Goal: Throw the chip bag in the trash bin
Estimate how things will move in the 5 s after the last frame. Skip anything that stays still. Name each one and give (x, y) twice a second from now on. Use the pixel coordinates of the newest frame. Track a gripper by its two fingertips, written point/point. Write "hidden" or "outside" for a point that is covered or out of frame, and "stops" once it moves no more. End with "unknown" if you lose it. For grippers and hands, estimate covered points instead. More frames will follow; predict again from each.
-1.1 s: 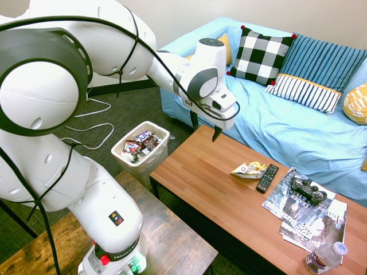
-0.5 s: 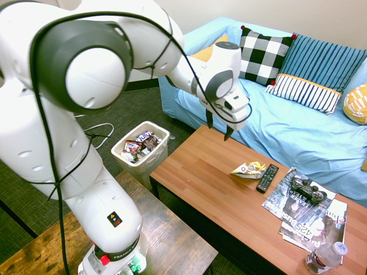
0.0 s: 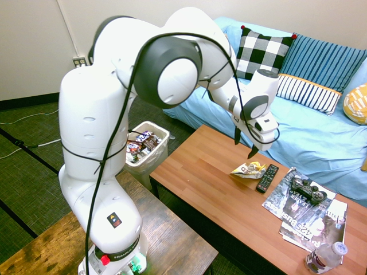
yellow and white chip bag: (249, 170) (249, 170) (249, 170) (249, 170) (248, 170) (245, 162) (241, 148) (193, 114) (161, 103) (143, 115) (142, 138)
gripper: (249, 156)/(238, 143) (257, 174)/(248, 160) (255, 182)/(247, 169) (256, 182)/(249, 168) (254, 178)/(249, 168) (252, 171)/(251, 168) (245, 152)/(245, 152) (199, 114)/(199, 114) (161, 100)/(161, 100) (142, 113)/(142, 113) (141, 114)/(140, 114)

